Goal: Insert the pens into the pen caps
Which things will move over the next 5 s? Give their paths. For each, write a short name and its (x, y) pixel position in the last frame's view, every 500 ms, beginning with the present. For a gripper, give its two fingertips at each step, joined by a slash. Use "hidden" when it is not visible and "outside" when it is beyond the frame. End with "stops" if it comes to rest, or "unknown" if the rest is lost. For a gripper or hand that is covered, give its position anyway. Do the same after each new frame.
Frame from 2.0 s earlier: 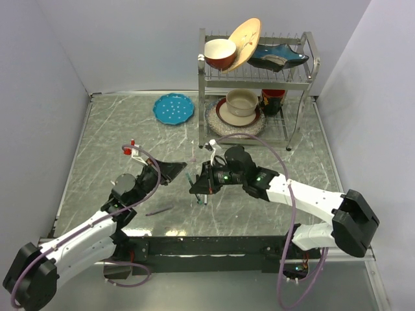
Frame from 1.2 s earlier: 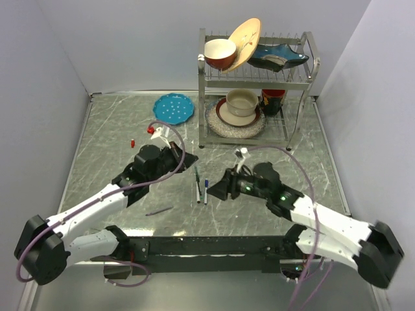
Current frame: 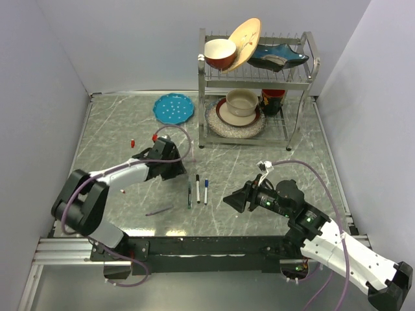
purple pen: (159, 211) (159, 211) (159, 211) (159, 211) (159, 211) (157, 212) (159, 208) (176, 195) (200, 186) (206, 182) (208, 182)
robot's left gripper: (175, 175)/(185, 172) (152, 191)/(158, 179) (146, 211)/(149, 196) (149, 214)/(153, 199) (150, 217)/(155, 203) (150, 216)/(154, 203) (152, 209)/(152, 209) (177, 182)/(177, 182) (198, 176)/(198, 176) (206, 176)/(206, 176) (204, 177)/(207, 176)
robot's right gripper: (224, 198)/(232, 193) (226, 198)/(234, 193) (225, 196)/(234, 191) (224, 197)/(233, 192) (224, 197)/(233, 192) (225, 197)/(233, 192) (224, 196)/(233, 191) (212, 200)/(220, 195) (204, 199)/(211, 194) (202, 196)/(206, 194) (205, 193)/(205, 193)

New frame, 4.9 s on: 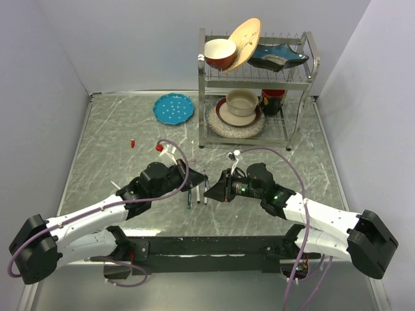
purple pen: (207, 183) (213, 179) (222, 176) (228, 175) (230, 177) (232, 177) (235, 177) (237, 177) (238, 179) (229, 184) (200, 195)
translucent pink pen cap: (193, 160) (193, 160) (193, 160) (193, 160) (193, 160) (193, 160) (193, 160) (192, 160) (191, 161) hidden (182, 163)
robot's left gripper: (206, 177)/(206, 176) (188, 170)/(196, 164) (175, 162)/(181, 151) (183, 157)/(186, 147) (186, 164)/(188, 155) (187, 164)/(189, 156) (186, 165)/(188, 157) (187, 164)/(188, 160) (186, 163)/(187, 162) (174, 157)/(175, 155) (178, 158)/(179, 157)
robot's right gripper: (204, 194)/(206, 193) (209, 189)/(210, 189) (218, 186)/(218, 186) (224, 185)/(224, 185) (226, 187)/(227, 186) (227, 187)/(228, 187) (229, 188)/(230, 187) (231, 187)/(232, 187) (232, 189)/(233, 188) (227, 193)/(227, 193) (198, 208)/(199, 207)

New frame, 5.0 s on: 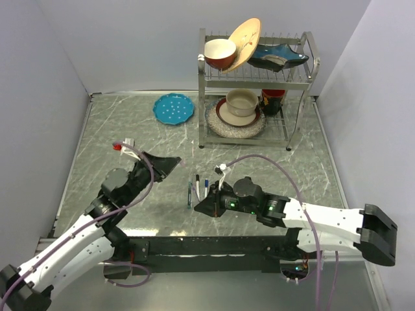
purple pen: (197, 196) (193, 193) (193, 191) (193, 189) (193, 188) (196, 189) (198, 188) (197, 186) (201, 182) (206, 179) (202, 181)
translucent pink pen cap: (182, 163) (186, 171) (188, 173) (189, 174) (189, 176) (193, 178) (194, 176) (194, 175) (198, 171) (203, 169) (199, 171)
robot's left gripper: (178, 158)/(179, 157) (184, 167)/(185, 167) (184, 165)/(185, 165) (184, 165)/(185, 166) (186, 169)/(187, 169) (192, 173)/(192, 174) (191, 164)/(196, 167) (197, 166)/(197, 166) (201, 165)/(202, 165) (207, 165)/(207, 165) (202, 163)/(202, 163)
robot's right gripper: (195, 207)/(196, 206) (190, 205)/(191, 204) (191, 203)/(192, 202) (191, 202)/(192, 201) (191, 199)/(192, 198) (195, 200)/(196, 199) (194, 197)/(195, 196) (194, 197)/(195, 196) (201, 192)/(202, 191) (207, 190)/(208, 190) (200, 190)/(201, 190)

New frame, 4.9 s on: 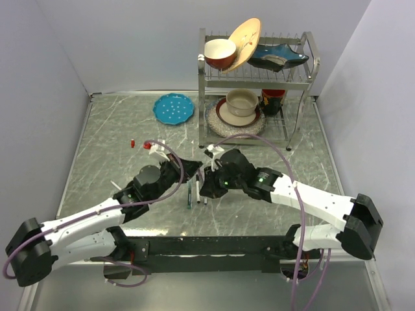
purple pen: (202, 181) (196, 185) (184, 194) stops
translucent pink pen cap: (199, 170) (195, 176) (184, 183) (186, 183) (186, 183) (186, 183) (186, 183) (186, 183) (186, 183) (186, 183) hidden
white marker with red tip: (117, 187) hidden hidden (117, 187) (117, 187) (117, 187) (117, 187) (128, 182) (154, 174) (177, 176) (185, 179)
robot's left gripper: (202, 164)/(202, 164) (192, 172)/(193, 172) (184, 179)/(185, 179) (180, 174)/(189, 173) (141, 164)/(150, 156) (112, 183)/(117, 175) (113, 186)/(117, 179) (114, 183)/(114, 183) (144, 175)/(144, 175) (181, 175)/(182, 175) (184, 173)/(184, 173)
robot's right gripper: (201, 191)/(202, 190) (211, 197)/(218, 191) (215, 201)/(224, 192) (220, 203)/(228, 193) (221, 203)/(229, 194) (221, 203)/(229, 194) (220, 203)/(229, 194) (220, 204)/(229, 194) (212, 205)/(221, 196) (195, 200)/(203, 195) (179, 195)/(185, 191)

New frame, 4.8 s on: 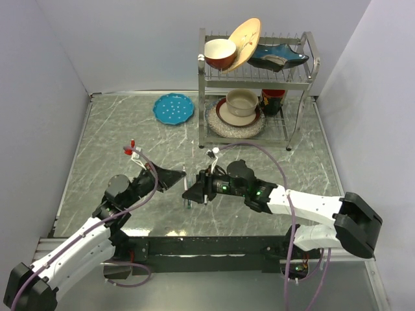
white marker with red tip: (185, 178) (184, 179) (185, 180) (204, 181) (215, 183) (224, 185) (224, 185) (223, 185) (224, 185) (219, 188) (193, 194)
red pen cap: (132, 143) (132, 143) (132, 143) hidden hidden (132, 143) (132, 143) (131, 143) (140, 147) (156, 155) (165, 170)
robot's left gripper: (184, 172)/(184, 172) (183, 173)/(183, 173) (183, 174)/(184, 174) (160, 149)/(174, 144) (122, 141)/(137, 135) (127, 143)/(137, 141) (127, 144)/(134, 143) (128, 142)/(133, 141) (133, 144)/(133, 144) (156, 143)/(156, 143) (163, 168)/(163, 168)
robot's right gripper: (182, 195)/(189, 191) (180, 189)/(183, 187) (183, 186)/(183, 186) (202, 188)/(202, 188) (216, 191)/(217, 191) (220, 192)/(221, 192) (220, 193)/(220, 192) (220, 192)/(221, 191) (221, 192)/(221, 191) (217, 194)/(218, 194) (188, 206)/(189, 205)

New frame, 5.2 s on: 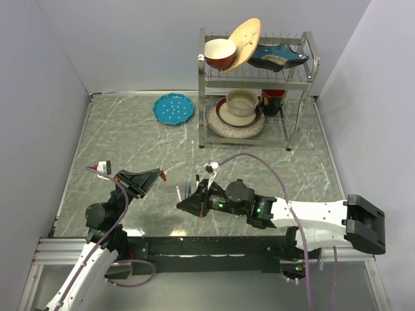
white marker with red tip: (180, 196) (174, 194) (172, 192) (172, 192) (175, 194) (177, 194) (181, 189) (187, 186) (196, 184) (202, 177) (203, 172)
red pen cap: (163, 176) (165, 176) (167, 177) (169, 179) (171, 182) (173, 182) (175, 177) (181, 175) (190, 173) (198, 167) (202, 162)
robot's left gripper: (160, 169)/(160, 169) (162, 168)/(162, 168) (165, 170)/(165, 170) (167, 172)/(167, 172) (170, 176)/(170, 176) (171, 176)/(171, 176) (174, 172)/(174, 172) (180, 171)/(180, 171) (190, 170)/(190, 170) (199, 168)/(199, 168) (204, 157)/(205, 157)
robot's right gripper: (177, 205)/(178, 204) (172, 204)/(172, 203) (170, 204)/(171, 203) (171, 204)/(171, 203) (174, 204)/(175, 203) (176, 203)/(177, 202) (182, 195)/(183, 194) (187, 192)/(188, 191) (197, 189)/(198, 189) (204, 187)/(205, 186) (202, 178)/(205, 177)

